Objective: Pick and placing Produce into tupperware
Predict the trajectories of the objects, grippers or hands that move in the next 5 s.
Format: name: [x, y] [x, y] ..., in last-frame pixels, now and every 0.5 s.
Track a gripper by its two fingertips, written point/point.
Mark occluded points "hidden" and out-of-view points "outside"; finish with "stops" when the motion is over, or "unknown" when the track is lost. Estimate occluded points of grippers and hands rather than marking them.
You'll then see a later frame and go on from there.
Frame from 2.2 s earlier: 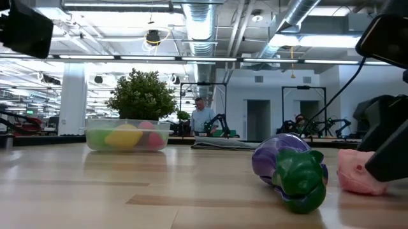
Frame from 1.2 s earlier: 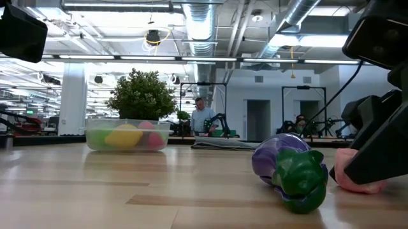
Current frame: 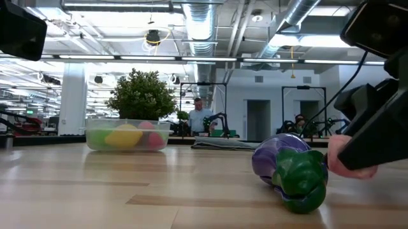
pink toy produce: [353, 156] [327, 110] [282, 46] [222, 63] [197, 64] [154, 88] [127, 110] [126, 111] [126, 123] [126, 128] [126, 130]
robot's left gripper: [36, 26]/outside [32, 25]/outside [27, 21]/outside [26, 21]/outside [23, 20]/outside [23, 19]/outside outside outside outside outside outside
robot's right gripper: [343, 158]/[327, 162] [326, 115]/[309, 124] [272, 47]/[264, 58] [211, 66]/[212, 69] [189, 65]/[192, 66] [146, 87]/[151, 87] [119, 110]/[125, 108] [118, 112]/[124, 111] [116, 111]/[125, 109] [130, 84]/[135, 85] [173, 108]/[173, 107]

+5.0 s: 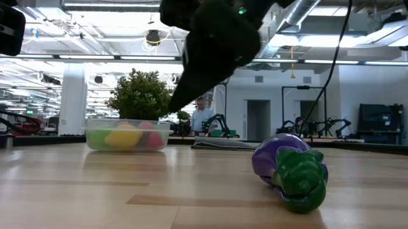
purple toy eggplant: [290, 172] [290, 172] [290, 172] [290, 172] [290, 172] [291, 172] [288, 172] [269, 170] [264, 166] [272, 164] [280, 165]
robot's left gripper: outside outside outside [21, 18]/outside [23, 17]/outside [22, 18]/outside [23, 18]/outside [22, 19]/outside [22, 20]/outside stops
robot's right gripper: [173, 108]/[173, 107] [231, 117]/[221, 114] [296, 59]/[260, 65] [336, 79]/[271, 68] [337, 123]/[273, 103] [329, 150]/[265, 124] [324, 152]/[257, 124] [317, 167]/[249, 137] [312, 165]/[241, 133] [303, 192]/[235, 158] [293, 187]/[250, 166]

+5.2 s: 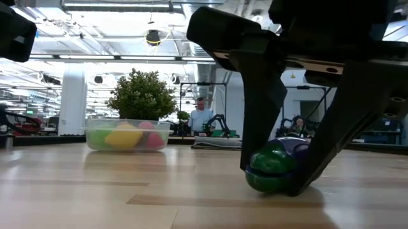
purple toy eggplant: [283, 165] [283, 164] [283, 164] [273, 144] [258, 109] [222, 97] [186, 85] [156, 73] [142, 79] [138, 96] [135, 110]
robot's left gripper: [22, 22]/outside [22, 22]/outside [21, 21]/outside [21, 21]/outside [21, 21]/outside [17, 19]/outside [16, 18]/outside [11, 16]/outside [8, 15]/outside [3, 13]/outside [0, 12]/outside
robot's right gripper: [295, 188]/[248, 165] [295, 188]/[250, 166] [293, 188]/[250, 167] [287, 173]/[252, 156] [261, 125]/[236, 112] [223, 105]/[209, 96] [185, 94]/[179, 86] [147, 78]/[146, 70] [132, 68]/[133, 63] [118, 106]/[120, 98] [124, 114]/[126, 107]

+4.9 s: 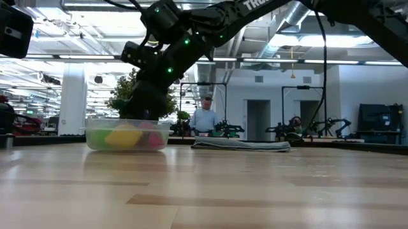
purple toy eggplant: [135, 110] [135, 115] [135, 123] stops
robot's left gripper: [0, 12]/outside [0, 12]/outside [7, 14]/outside outside outside outside [104, 8]/[94, 3] [98, 9]/[84, 1] [97, 10]/[82, 2] [102, 27]/[88, 20] [101, 25]/[84, 17]
robot's right gripper: [123, 113]/[126, 106] [124, 114]/[126, 107] [118, 110]/[122, 101] outside outside outside outside outside [327, 0]/[305, 16] [335, 9]/[312, 24] outside/[335, 12]

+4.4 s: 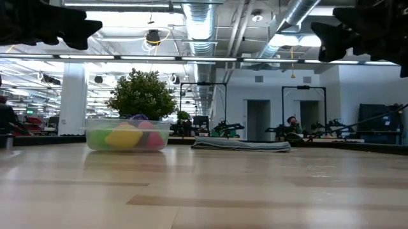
robot's left gripper: [102, 25]/[88, 17] [101, 26]/[85, 17] [100, 31]/[83, 25] [104, 39]/[89, 37] [112, 54]/[103, 46] [112, 57]/[102, 49] [113, 61]/[106, 53] [114, 61]/[106, 54] [111, 58]/[102, 49] stops
robot's right gripper: [332, 13]/[310, 28] outside/[329, 14] [363, 18]/[335, 32] [358, 24]/[333, 36] [333, 40]/[318, 52] [336, 48]/[320, 60] stops

